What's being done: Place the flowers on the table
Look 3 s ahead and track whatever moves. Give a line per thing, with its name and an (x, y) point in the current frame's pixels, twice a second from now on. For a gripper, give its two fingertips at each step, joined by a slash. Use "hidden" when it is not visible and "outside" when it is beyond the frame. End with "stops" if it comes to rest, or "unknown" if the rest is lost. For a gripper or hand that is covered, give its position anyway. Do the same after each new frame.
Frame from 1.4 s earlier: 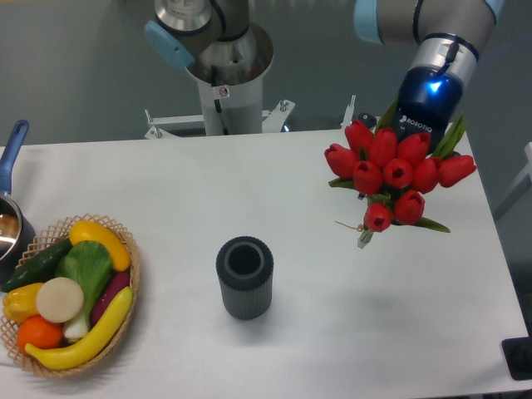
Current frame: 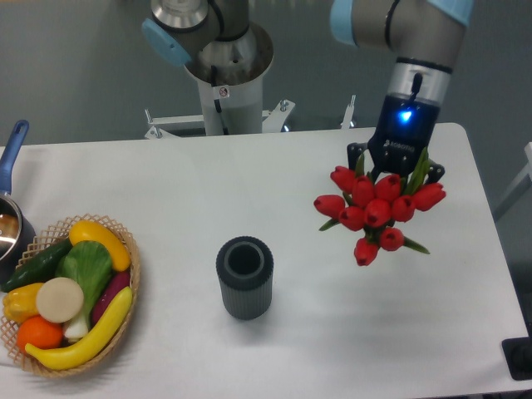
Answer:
red tulip bouquet: (379, 206) (363, 226) (355, 258) (351, 291) (346, 302) stops
gripper: (392, 221)/(363, 213) (383, 233)/(360, 225) (374, 251)/(354, 242) (372, 284)/(353, 274) (381, 290)/(346, 271) (421, 272)/(373, 253) (443, 221)/(396, 199)

